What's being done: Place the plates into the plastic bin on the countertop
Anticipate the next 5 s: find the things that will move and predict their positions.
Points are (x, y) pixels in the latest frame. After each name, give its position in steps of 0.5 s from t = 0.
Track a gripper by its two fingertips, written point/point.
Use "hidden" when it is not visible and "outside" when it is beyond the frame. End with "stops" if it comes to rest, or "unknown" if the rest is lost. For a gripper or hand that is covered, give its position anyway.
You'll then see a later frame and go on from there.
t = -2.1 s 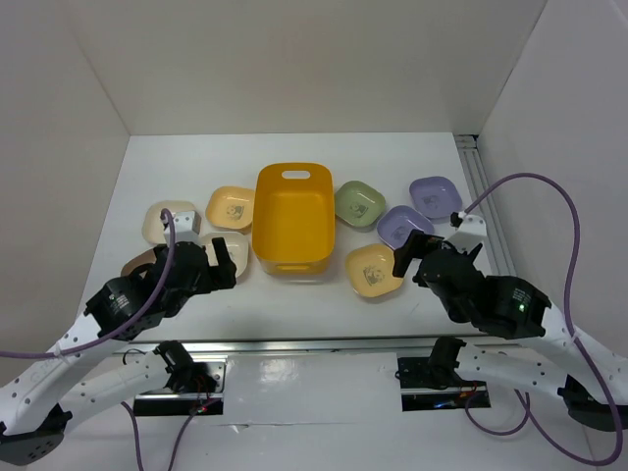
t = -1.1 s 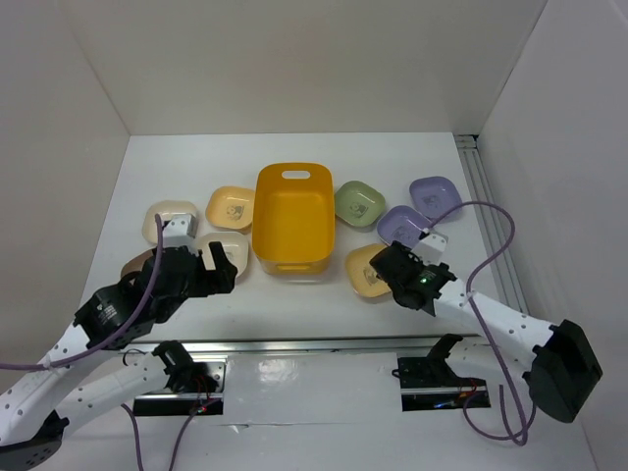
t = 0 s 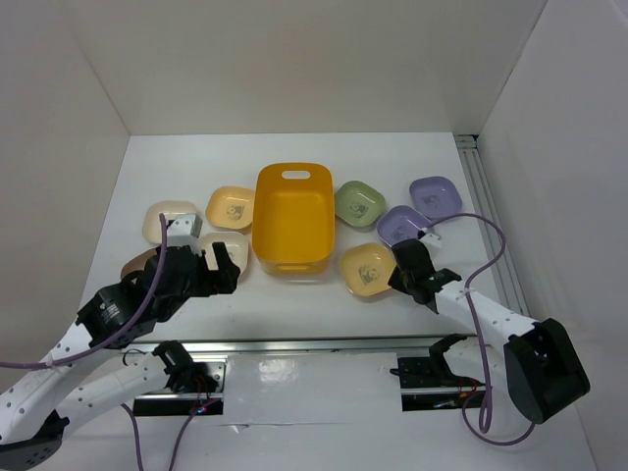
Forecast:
yellow square plate: (368, 269) (367, 258) (358, 219) (308, 199) (291, 206) (293, 217) stops
purple square plate: (404, 230) (404, 230) (404, 230) (404, 230) (404, 230) (404, 230) (404, 230) (404, 230) (406, 232) (390, 217) (334, 155)
robot's right gripper: (396, 279)/(396, 279) (400, 268)/(400, 268) (390, 217)/(390, 217) (338, 198)/(338, 198) (313, 189)/(313, 188) (298, 195)/(314, 182) (332, 175)/(366, 166) (425, 242)/(452, 258) (425, 245)/(428, 247) (431, 227)/(431, 227) (348, 152)/(348, 152)

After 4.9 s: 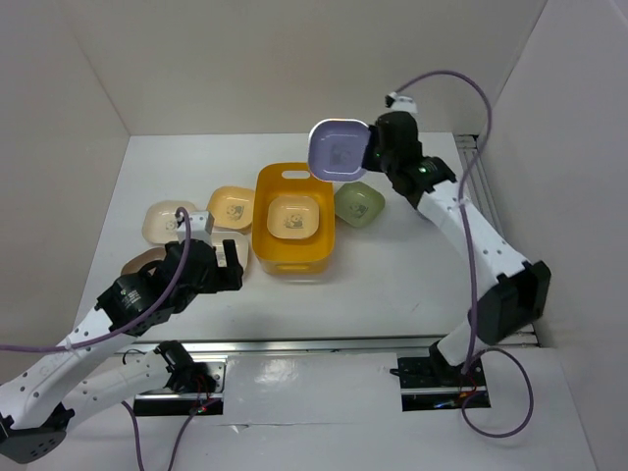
purple square plate: (339, 150) (308, 176) (294, 197) (293, 213) stops
cream square plate: (223, 255) (223, 255) (223, 255) (223, 255) (223, 255) (223, 255) (225, 253) (232, 256) (228, 257) (235, 220) (274, 191)
robot's left gripper: (205, 268)/(241, 268) (204, 268)/(240, 267) (204, 268)/(240, 267) (202, 269)/(238, 267) (186, 301)/(216, 280) (191, 294)/(210, 270) (203, 278)/(213, 266) (211, 274)/(211, 273) (198, 275)/(198, 274) (198, 236)/(199, 236) (248, 210)/(248, 209)
robot's right gripper: (368, 153)/(368, 153) (325, 185)/(325, 185) (317, 196)/(317, 196) (294, 197)/(318, 196) (281, 177)/(317, 169) (293, 202)/(326, 189) (294, 205)/(327, 192) (295, 204)/(328, 191) (299, 202)/(332, 190) (312, 196)/(347, 186) (337, 189)/(374, 187)

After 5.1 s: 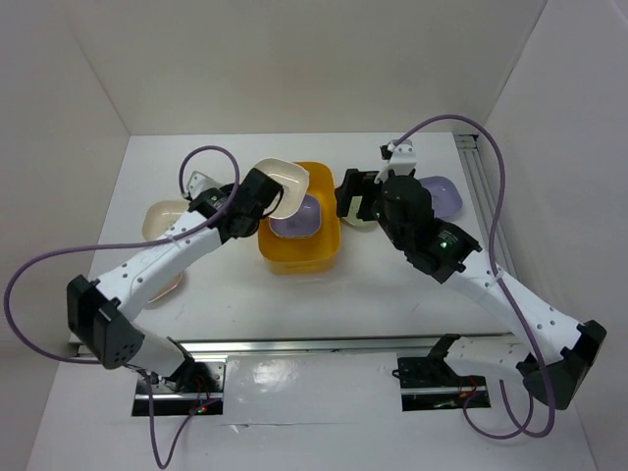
cream square plate: (279, 188) (299, 203) (295, 214) (294, 214) (293, 214) (290, 215) (290, 215) (290, 215) (290, 215) hidden hidden
green square plate: (361, 204) (361, 204) (361, 204) (361, 204) (360, 204) (359, 200) (356, 156) (296, 182) (291, 213) stops
robot's left gripper: (251, 209)/(251, 209) (275, 221)/(275, 221) (272, 222)/(281, 198) (255, 212)/(280, 187) (226, 256)/(256, 238) (212, 263)/(242, 245) (206, 268)/(237, 250) (201, 190)/(231, 170) (179, 174)/(207, 157) (195, 175)/(221, 164) (199, 193)/(224, 184)
robot's right gripper: (338, 189)/(375, 187) (344, 193)/(381, 192) (344, 201)/(381, 200) (371, 209)/(398, 217) (371, 211)/(382, 214) (383, 206)/(383, 206) (384, 143)/(384, 143) (322, 175)/(322, 175) (300, 189)/(326, 187) (276, 184)/(310, 177) (287, 193)/(322, 184)

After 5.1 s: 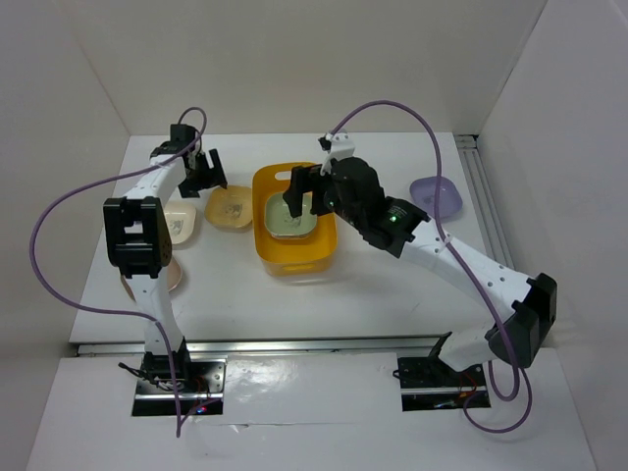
yellow square plate: (231, 206) (231, 206) (235, 177) (242, 141) (279, 156) (295, 196) (288, 209) stops
purple square plate: (436, 197) (436, 197) (436, 197) (436, 197) (436, 197) hidden hidden hidden (432, 198) (422, 200) hidden
robot's left gripper: (199, 195)/(225, 186) (204, 204)/(223, 198) (206, 188)/(206, 188) (179, 158)/(179, 158) (251, 156)/(251, 156) (271, 186)/(271, 186) (254, 190)/(277, 190) (250, 174)/(285, 172) (237, 225)/(272, 227) (240, 237)/(276, 239) (212, 248)/(249, 243)
robot's right gripper: (285, 195)/(319, 186) (284, 197)/(318, 189) (284, 204)/(318, 195) (290, 208)/(324, 200) (354, 177)/(390, 180) (390, 187)/(422, 197) (384, 200)/(414, 208) (398, 210)/(427, 219) (398, 198)/(426, 204) (401, 201)/(401, 201) (331, 154)/(331, 154)

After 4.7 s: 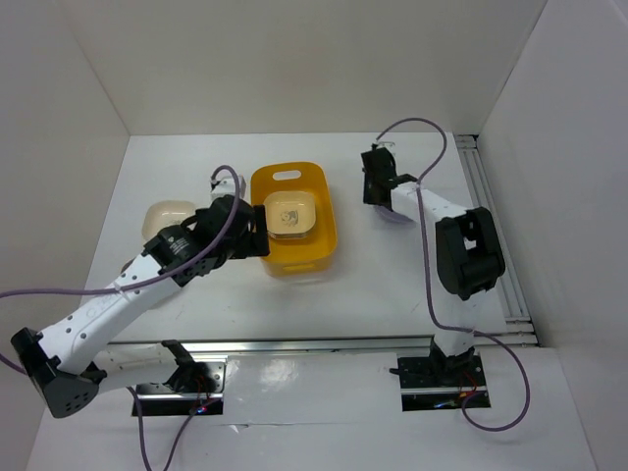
purple square plate: (395, 201) hidden (292, 199) (290, 208) (289, 211) (289, 211) (289, 211) (289, 211) (289, 211) (289, 211) hidden
cream square plate: (170, 222) (170, 222) hidden hidden (170, 222) (170, 222) (171, 220) (190, 192) (249, 187) (288, 201) (290, 208)
brown square plate: (151, 275) (151, 275) (151, 275) (151, 275) (151, 275) (151, 275) (143, 302) (141, 308) stops
robot's left gripper: (228, 241)/(264, 240) (210, 252)/(247, 245) (198, 236)/(234, 223) (177, 236)/(211, 220) (176, 213)/(207, 197) (181, 230)/(205, 218) (195, 215)/(195, 215) (205, 186)/(205, 186) (289, 163)/(289, 163) (309, 189)/(311, 189) (267, 193)/(301, 185)
robot's right gripper: (374, 197)/(374, 197) (305, 152)/(305, 152) (273, 190)/(273, 190) (256, 198)/(277, 198) (259, 201)/(295, 197) (285, 216)/(320, 208) (290, 220)/(325, 214) (302, 220)/(338, 217) (333, 213)/(369, 215) (348, 216)/(385, 219) (347, 218)/(384, 220)

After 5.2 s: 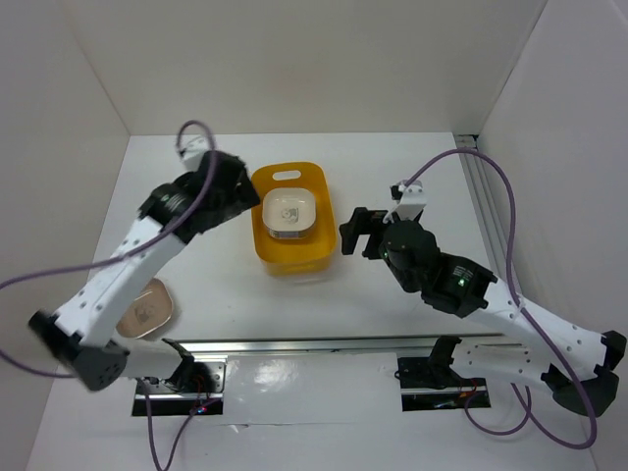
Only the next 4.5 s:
brown square plate: (141, 308) (141, 308) (141, 308) (141, 308) (175, 278) (223, 229) (271, 181) (294, 177) (292, 193) (290, 208)
robot's left gripper: (219, 212)/(253, 196) (155, 279)/(180, 252) (153, 287)/(171, 259) (159, 304)/(172, 279) (166, 283)/(168, 279) (184, 257)/(186, 255) (255, 149)/(256, 148) (315, 172)/(316, 171) (302, 188)/(314, 185) (264, 204)/(302, 198)
robot's right gripper: (342, 225)/(379, 224) (317, 242)/(351, 235) (299, 252)/(331, 243) (292, 254)/(324, 243) (292, 254)/(324, 243) (305, 244)/(339, 236) (343, 232)/(378, 232) (368, 229)/(404, 233) (367, 230)/(404, 234) (362, 231)/(401, 233)

